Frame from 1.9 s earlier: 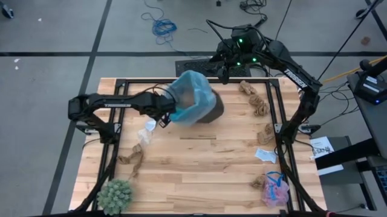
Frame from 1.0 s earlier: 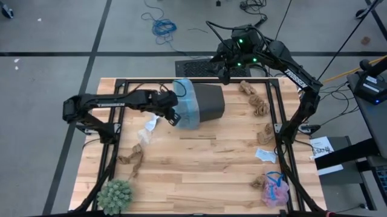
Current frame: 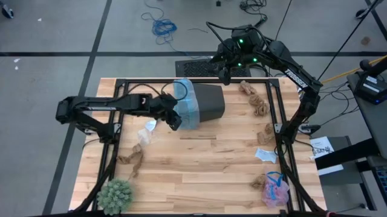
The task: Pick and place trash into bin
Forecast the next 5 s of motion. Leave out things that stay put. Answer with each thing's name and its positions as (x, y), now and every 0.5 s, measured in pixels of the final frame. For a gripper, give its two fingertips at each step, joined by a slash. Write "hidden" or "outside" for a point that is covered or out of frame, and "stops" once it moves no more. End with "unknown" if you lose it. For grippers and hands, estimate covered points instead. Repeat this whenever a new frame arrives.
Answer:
trash bin with blue liner: (198, 103) (198, 103) (191, 103) (182, 104) (170, 113) (168, 112) (168, 110) stops
white paper scrap: (151, 124) (151, 124) (151, 124) (151, 124) hidden (140, 114) stops
robot's left gripper: (177, 114)/(181, 118) (178, 114)/(183, 118) (181, 114)/(181, 114) (175, 110)/(175, 110) (174, 107)/(174, 107) (189, 115)/(189, 116) (191, 112)/(193, 117) (196, 109)/(199, 114) (197, 109)/(200, 113) (193, 97)/(193, 97) (164, 55)/(164, 55)
robot's right gripper: (209, 70)/(211, 62) (209, 70)/(211, 62) (208, 70)/(211, 61) (208, 69)/(210, 60) (208, 69)/(210, 60) (208, 69)/(210, 61) (208, 70)/(211, 61) (217, 62)/(220, 54) (224, 65)/(225, 57) (219, 78)/(219, 78) (208, 104)/(208, 103)

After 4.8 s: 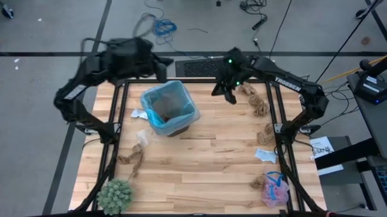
trash bin with blue liner: (169, 108) (169, 108) (169, 108) (169, 109) (169, 109) (169, 109) (169, 109) (169, 109) (169, 109) (170, 110) (180, 110)
robot's left gripper: (174, 61)/(174, 61) (165, 58)/(165, 58) (166, 58)/(166, 58) (166, 58)/(166, 58) (166, 58)/(166, 58) (167, 59)/(167, 59) (173, 68)/(173, 68) (159, 87)/(159, 87) (180, 102)/(180, 102) (192, 109)/(192, 109) (204, 97)/(204, 97)
robot's right gripper: (212, 96)/(212, 95) (203, 112)/(202, 108) (197, 116)/(197, 111) (195, 117)/(195, 116) (194, 119)/(194, 119) (196, 119)/(196, 118) (203, 111)/(204, 105) (219, 88)/(219, 88) (223, 85)/(223, 85) (227, 84)/(227, 84) (227, 84)/(227, 84)

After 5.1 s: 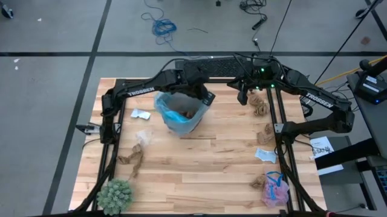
trash bin with blue liner: (182, 108) (183, 108) (183, 108) (183, 108) (190, 112) (200, 118) stops
robot's left gripper: (206, 94)/(206, 94) (188, 81)/(188, 81) (175, 79)/(175, 79) (173, 76)/(173, 76) (182, 86)/(182, 86) (196, 90)/(196, 90) (179, 67)/(179, 67) (203, 41)/(203, 41) (208, 45)/(208, 45) (200, 50)/(200, 50) (185, 66)/(185, 66)

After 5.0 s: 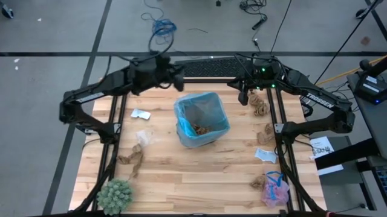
white paper scrap: (140, 114) (140, 114) hidden hidden hidden hidden hidden hidden hidden (202, 109) (202, 114)
robot's left gripper: (185, 66)/(185, 66) (153, 90)/(153, 90) (150, 113)/(150, 113) (147, 117)/(149, 118) (142, 119)/(146, 123) (143, 116)/(146, 120) (150, 116)/(150, 116) (154, 93)/(154, 93) (176, 78)/(176, 78) (197, 107)/(197, 107) (198, 108)/(199, 111)
robot's right gripper: (227, 84)/(227, 84) (227, 83)/(227, 83) (227, 84)/(227, 84) (228, 85)/(228, 85) (227, 83)/(227, 83) (226, 80)/(226, 80) (225, 79)/(225, 79) stops

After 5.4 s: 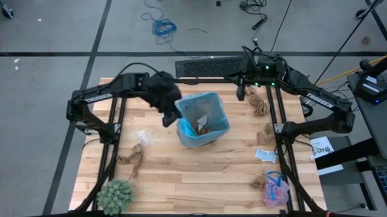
robot's left gripper: (181, 115)/(182, 117) (158, 129)/(158, 129) (163, 137)/(163, 137) (152, 144)/(152, 144) (149, 145)/(152, 149) (147, 145)/(149, 149) (150, 139)/(150, 139) (152, 133)/(154, 135) (154, 141)/(158, 146) (154, 140)/(157, 145) (147, 135)/(150, 140)

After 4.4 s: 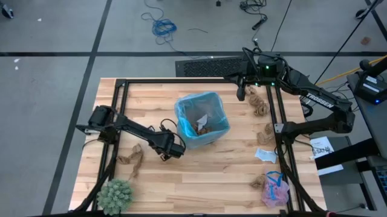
clear plastic wrapper: (149, 140) hidden hidden hidden hidden (194, 97) (200, 111) (198, 117) (197, 121) stops
robot's left gripper: (154, 140)/(158, 145) (147, 136)/(150, 141) (153, 139)/(153, 139) (151, 120)/(151, 120) (168, 88)/(168, 88) (193, 98)/(193, 98) (204, 105)/(204, 105) (197, 114)/(197, 115) (196, 105)/(197, 106) (185, 74)/(185, 74) (178, 67)/(178, 68)
robot's right gripper: (224, 76)/(224, 76) (224, 77)/(224, 76) (225, 76)/(225, 76) (226, 75)/(226, 75) (226, 74)/(226, 74) (229, 73)/(229, 72) (239, 70)/(239, 69) (239, 71)/(240, 71) (241, 71)/(243, 68) (249, 75)/(253, 71) (244, 82)/(250, 77)

